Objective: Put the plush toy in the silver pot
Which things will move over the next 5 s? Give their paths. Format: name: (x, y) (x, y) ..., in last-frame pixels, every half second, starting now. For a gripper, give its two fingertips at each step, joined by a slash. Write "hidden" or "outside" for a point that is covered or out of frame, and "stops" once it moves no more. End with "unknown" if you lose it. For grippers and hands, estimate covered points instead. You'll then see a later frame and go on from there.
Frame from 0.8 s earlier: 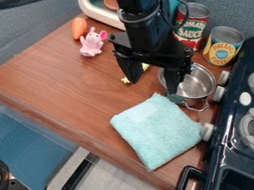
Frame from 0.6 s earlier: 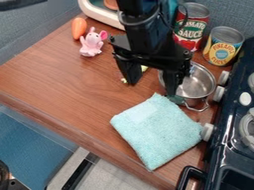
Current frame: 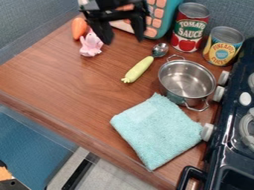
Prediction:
pink plush mouse: (92, 42) (91, 42) (89, 39) (81, 37) (69, 35) (70, 31) (95, 21) (136, 30) (171, 54) (199, 75) (193, 76)
orange toy carrot: (79, 28) (79, 28) (79, 28) (75, 27) (68, 25) (66, 24) (68, 25) (70, 26) (71, 25) stops
black robot gripper: (108, 44)/(140, 41) (95, 36)/(123, 33) (85, 37)/(111, 34) (73, 38)/(95, 36) (60, 38)/(77, 37) (62, 36)/(73, 35) (87, 25)/(96, 25) (127, 33)/(136, 33) (164, 59)/(172, 60) (191, 80)/(201, 81) (182, 79)/(199, 82)

